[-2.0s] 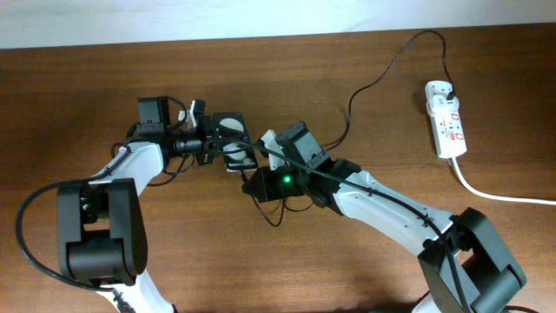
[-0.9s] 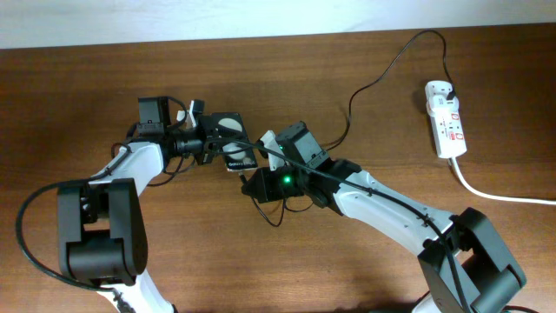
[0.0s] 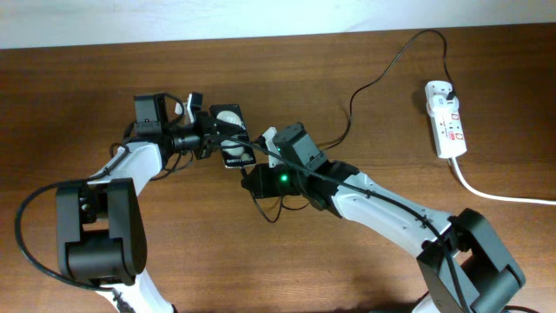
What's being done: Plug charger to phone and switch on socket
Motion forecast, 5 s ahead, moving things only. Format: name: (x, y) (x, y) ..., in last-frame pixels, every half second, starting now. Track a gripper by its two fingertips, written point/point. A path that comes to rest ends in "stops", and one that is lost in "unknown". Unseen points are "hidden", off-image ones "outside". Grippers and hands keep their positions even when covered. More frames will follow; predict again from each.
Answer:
black Galaxy phone: (233, 136) (231, 131) (234, 129) (237, 136) (236, 157) (247, 167) (250, 169) (248, 169) (248, 169) (251, 169) (254, 168)
black charger cable: (348, 127) (349, 125) (349, 124) (349, 127) (350, 132) (354, 138) stops
robot's left gripper: (239, 130)/(239, 130) (237, 126)/(237, 126) (240, 122)/(240, 122) (246, 131)/(246, 131) (237, 152)/(237, 151) (250, 163)/(250, 163) (249, 164)/(250, 163) (245, 164)/(249, 162) (238, 166)/(251, 161) stops
robot's right gripper: (244, 182)/(244, 182) (241, 177)/(241, 177) (243, 173)/(243, 173) (235, 168)/(268, 164) (306, 180)/(344, 185) (315, 181)/(354, 186) stops

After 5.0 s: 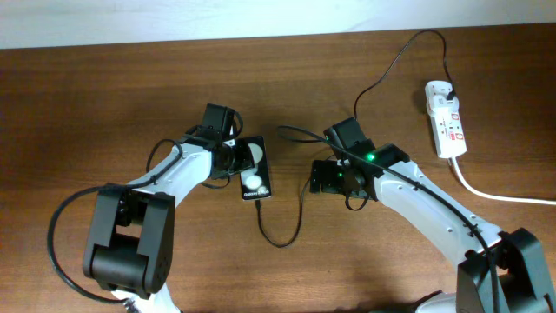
robot's left gripper: (238, 164)/(251, 159) (214, 161)/(228, 156) (197, 164)/(230, 149) stops
robot's right gripper: (315, 181)/(354, 186) (315, 181)/(354, 186) (315, 181)/(355, 186) (315, 181)/(354, 186) (315, 181)/(354, 186) (315, 181)/(354, 186) (318, 184)/(358, 189) (365, 134)/(407, 149) (409, 123)/(446, 149) (412, 126)/(445, 152) (458, 132)/(485, 164)

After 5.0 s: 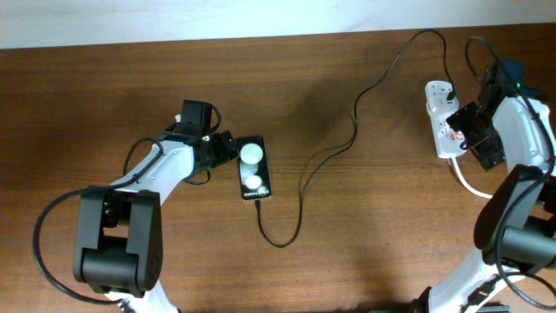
robot's right gripper: (457, 130)/(483, 162) (455, 119)/(475, 152) (457, 116)/(475, 149) (457, 116)/(474, 149) (456, 116)/(472, 149) (455, 118)/(471, 151) (455, 119)/(471, 152) (454, 117)/(470, 150) (447, 119)/(465, 151) (441, 127)/(472, 148) (440, 127)/(473, 147)

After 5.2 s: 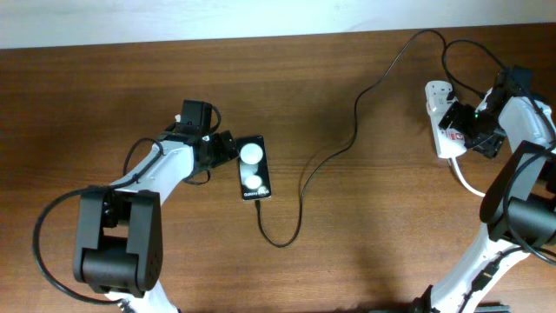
robot's left gripper: (197, 164)/(230, 149) (197, 164)/(230, 149) (192, 150)/(226, 134) (186, 172)/(222, 156) (180, 182)/(216, 173) (161, 221)/(198, 208) (145, 201)/(191, 199) (152, 199)/(198, 201) stops

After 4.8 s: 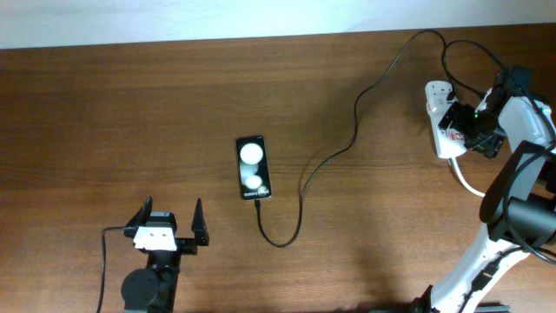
robot's right gripper: (441, 127)/(473, 147) (441, 127)/(473, 147) (492, 73)/(534, 98) (492, 77)/(535, 102) (426, 150)/(466, 168) (424, 150)/(465, 168) (391, 196)/(429, 204) (387, 181)/(425, 186) (382, 199)/(419, 203) (379, 202)/(417, 201) (379, 191)/(421, 183)

